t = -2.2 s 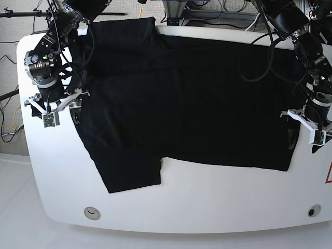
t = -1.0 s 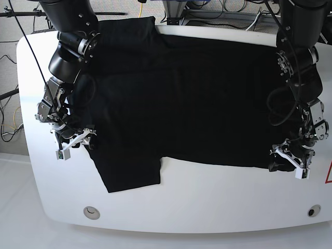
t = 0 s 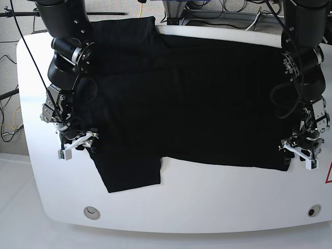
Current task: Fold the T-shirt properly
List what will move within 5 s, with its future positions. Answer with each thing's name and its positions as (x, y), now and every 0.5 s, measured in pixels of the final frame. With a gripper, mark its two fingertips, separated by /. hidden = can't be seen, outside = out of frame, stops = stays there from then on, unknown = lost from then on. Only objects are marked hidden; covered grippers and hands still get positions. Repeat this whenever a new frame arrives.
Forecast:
black T-shirt: (179, 101) (179, 101) (179, 101) (181, 101) (183, 102) (185, 102) (186, 102) stops
robot's left gripper: (299, 164)/(285, 166) (293, 162)/(279, 162) (288, 155)/(274, 155) (289, 154)/(275, 155) (293, 153)/(279, 155) (294, 152)/(279, 154) (295, 153)/(280, 154) (300, 152)/(285, 153) (304, 149)/(289, 151) (310, 148)/(295, 151) (309, 149)/(294, 151)
robot's right gripper: (98, 150)/(84, 148) (99, 155)/(85, 152) (101, 153)/(87, 151) (111, 155)/(98, 152) (109, 152)/(98, 150) (109, 151)/(97, 149) (104, 148)/(103, 148) stops

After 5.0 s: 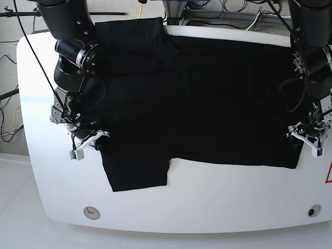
black T-shirt: (188, 101) (188, 101) (188, 101) (188, 101) (189, 101) (187, 101) (185, 103) (184, 106) (183, 100) (180, 90) (176, 82)
robot's left gripper: (309, 149)/(294, 151) (306, 148)/(292, 150) (301, 147)/(296, 148) (301, 147)/(295, 149) (299, 147)/(298, 147) (300, 149)/(300, 149) (306, 160)/(306, 160) (308, 158)/(307, 158) (310, 150)/(309, 150) (309, 127)/(309, 127) (309, 113)/(309, 113)
robot's right gripper: (104, 148)/(103, 148) (104, 148)/(103, 148) (104, 148)/(103, 148) (104, 148)/(103, 148) (105, 149)/(104, 149) (101, 151)/(100, 151) (92, 159)/(91, 159) (87, 160)/(86, 160) (84, 146)/(83, 146) (84, 120)/(83, 120) (78, 99)/(77, 99)

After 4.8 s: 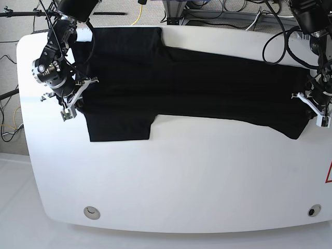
black T-shirt: (178, 85) (173, 78) stops
robot's left gripper: (309, 122)/(309, 122) (312, 106)/(311, 106) (316, 109)/(307, 107) (320, 120)/(303, 117) (313, 123)/(296, 119) (314, 124)/(297, 120) (315, 121)/(297, 118) (310, 119)/(293, 114) (304, 107)/(292, 104) (308, 108)/(292, 105) (305, 107)/(289, 104)
robot's right gripper: (81, 106)/(80, 106) (78, 91)/(76, 92) (81, 87)/(75, 89) (83, 89)/(71, 92) (81, 92)/(67, 96) (82, 105)/(68, 108) (92, 117)/(78, 121) (104, 115)/(91, 120) (124, 105)/(121, 106) (120, 114)/(113, 117) (128, 112)/(121, 114)

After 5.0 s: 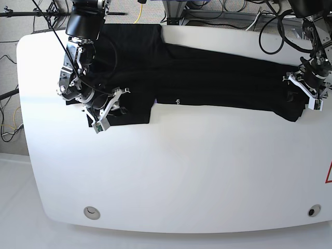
black T-shirt: (171, 77) (171, 77) (172, 77) (176, 77) (175, 77) (175, 77) (172, 76) (172, 76) (167, 74) (163, 74) (160, 74)
robot's left gripper: (305, 107)/(289, 104) (299, 107)/(283, 105) (299, 104)/(283, 103) (291, 101)/(291, 101) (291, 101)/(291, 101) (290, 104)/(289, 104) (282, 100)/(281, 100) (284, 100)/(284, 100) (275, 97)/(274, 97) (263, 104)/(262, 104) (249, 103)/(248, 103)
robot's right gripper: (128, 112)/(121, 114) (133, 111)/(126, 114) (132, 109)/(125, 111) (133, 109)/(126, 112) (134, 106)/(131, 107) (138, 115)/(136, 115) (139, 111)/(138, 112) (142, 105)/(140, 106) (148, 109)/(147, 110) (143, 115)/(141, 116) (141, 111)/(140, 111)

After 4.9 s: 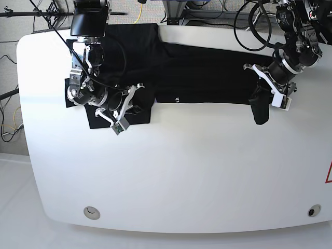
black T-shirt: (161, 74) (156, 73) (154, 73) (153, 72) (150, 72) stops
robot's left gripper: (251, 103)/(250, 103) (228, 95)/(227, 94) (213, 95)/(212, 94) (208, 95)/(207, 94) (201, 96)/(200, 95) (189, 92)/(188, 91) (189, 93)/(184, 89) (187, 96)/(186, 96) (187, 94)/(187, 94) (196, 101)/(184, 94) (200, 105)/(185, 97)

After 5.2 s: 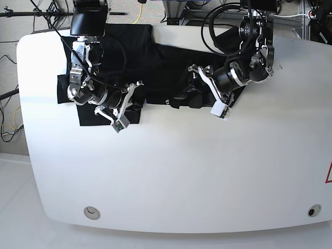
robot's left gripper: (193, 108)/(179, 100) (197, 114)/(183, 105) (213, 118)/(198, 108) (226, 83)/(212, 74) (242, 79)/(229, 72) (250, 75)/(236, 68) (234, 74)/(217, 64) (230, 70)/(213, 59) (229, 69)/(218, 63) (222, 69)/(222, 69) (212, 75)/(212, 75)
robot's right gripper: (140, 108)/(139, 109) (142, 100)/(141, 100) (142, 99)/(141, 100) (140, 98)/(139, 99) stops

